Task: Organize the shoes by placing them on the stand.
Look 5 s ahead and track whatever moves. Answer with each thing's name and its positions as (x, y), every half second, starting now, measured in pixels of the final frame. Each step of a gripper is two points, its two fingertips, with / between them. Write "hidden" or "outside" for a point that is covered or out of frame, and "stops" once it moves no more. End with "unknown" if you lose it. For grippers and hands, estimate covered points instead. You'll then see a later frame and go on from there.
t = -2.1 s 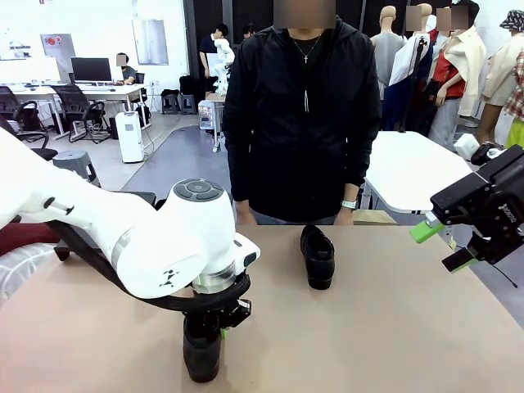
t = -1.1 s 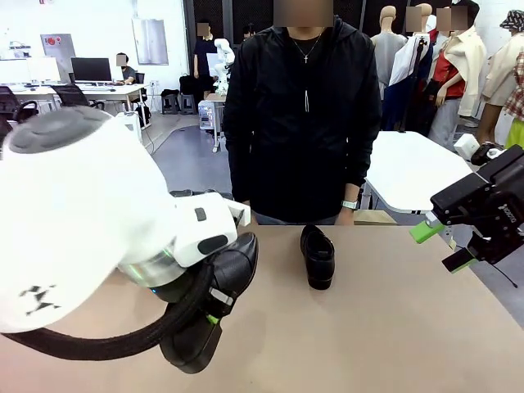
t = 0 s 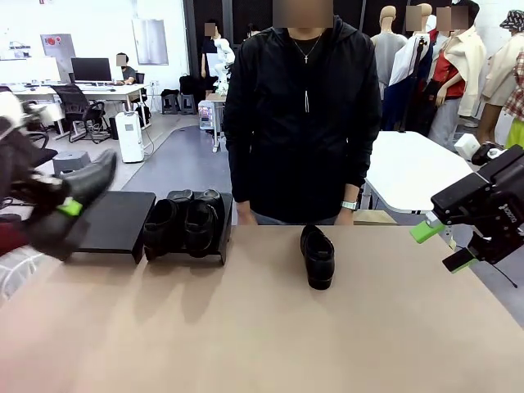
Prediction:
black leather shoe: (70, 206) (21, 225) (39, 213) (72, 205) (84, 204) (91, 212) stops
robot's left gripper: (79, 210)/(78, 210) (26, 226)/(24, 226) (36, 221)/(34, 221) (83, 205)/(82, 205) (89, 204)/(87, 204) (96, 206)/(87, 205) (102, 196)/(80, 196) (46, 222)/(40, 230) (17, 226)/(23, 237) (22, 226)/(27, 237) (21, 226)/(27, 237)

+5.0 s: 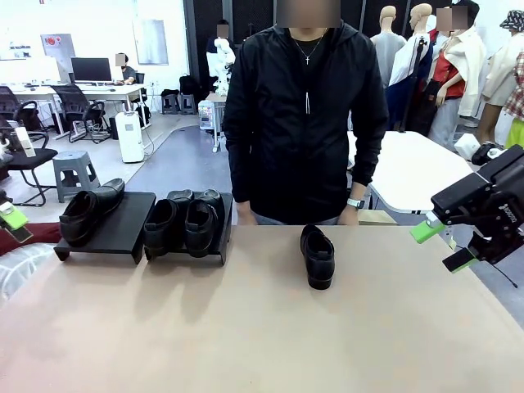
black leather shoe: (318, 256) (318, 256) (318, 256) (318, 256) (318, 256) (318, 256) (318, 256) (318, 256) (323, 255) (337, 263) (351, 271)
robot's right gripper: (445, 268)/(415, 238) (400, 263)/(362, 245) (331, 237)/(293, 239) (330, 238)/(293, 240) (327, 246)/(295, 245) (320, 248)/(288, 247) (316, 253)/(296, 252) (309, 252)/(305, 252) (317, 242)/(316, 242) (365, 245)/(364, 245) (377, 257)/(375, 257)

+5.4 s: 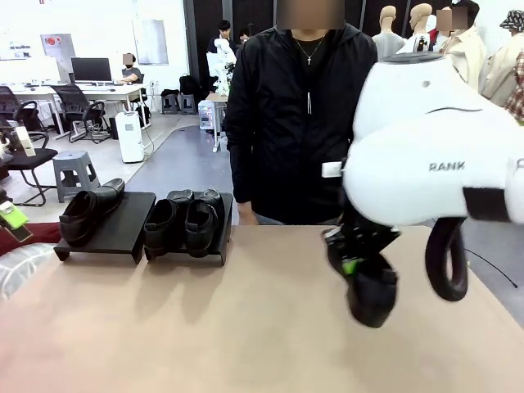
black leather shoe: (363, 278) (315, 297) (268, 316) (239, 330) (238, 335) stops
robot's left gripper: (21, 225)/(27, 236) (21, 225)/(27, 236) (21, 225)/(27, 236) (21, 225)/(27, 236) (21, 225)/(27, 236) (21, 225)/(26, 236) (21, 225)/(27, 236) (21, 225)/(27, 236) (21, 225)/(27, 236) (59, 232)/(52, 240) (202, 286)/(170, 281)
robot's right gripper: (347, 270)/(345, 270) (252, 311)/(251, 311) (233, 322)/(231, 322) (230, 326)/(220, 326) (242, 302)/(208, 302) (362, 267)/(315, 261) (457, 233)/(435, 204) (446, 240)/(418, 216) (451, 240)/(423, 215) stops

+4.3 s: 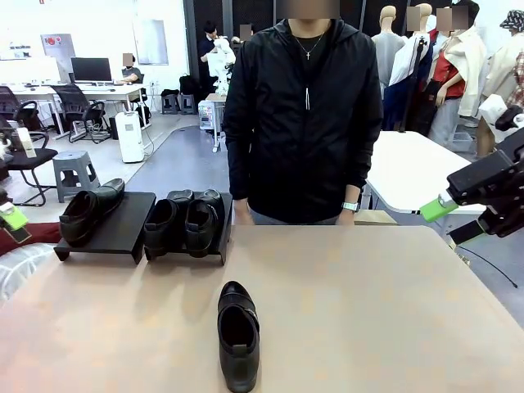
black leather shoe: (238, 336) (238, 336) (238, 336) (238, 336) (238, 336) (238, 336) (238, 336) (237, 336) (235, 331) (201, 300) (92, 254)
robot's left gripper: (23, 226)/(27, 237) (163, 273)/(137, 270) (193, 271)/(162, 266) (220, 271)/(181, 273) (239, 310)/(195, 311) (241, 325)/(199, 325) (234, 332)/(197, 332) (224, 335)/(209, 335) (220, 333)/(218, 333) (182, 295)/(180, 294) (73, 252)/(71, 252)

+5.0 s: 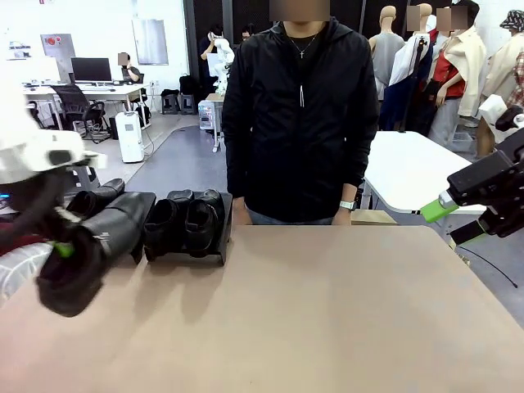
black leather shoe: (92, 254) (78, 256) (75, 235) (91, 208) (106, 203) (117, 208) (125, 212) stops
robot's left gripper: (73, 252)/(71, 252) (42, 255)/(40, 255) (42, 244)/(40, 244) (78, 198)/(77, 198) (95, 202)/(94, 202) (105, 208)/(104, 207) (110, 206)/(100, 205) (115, 200)/(90, 196) (90, 211)/(62, 205) (4, 269)/(10, 251) outside/(1, 256)

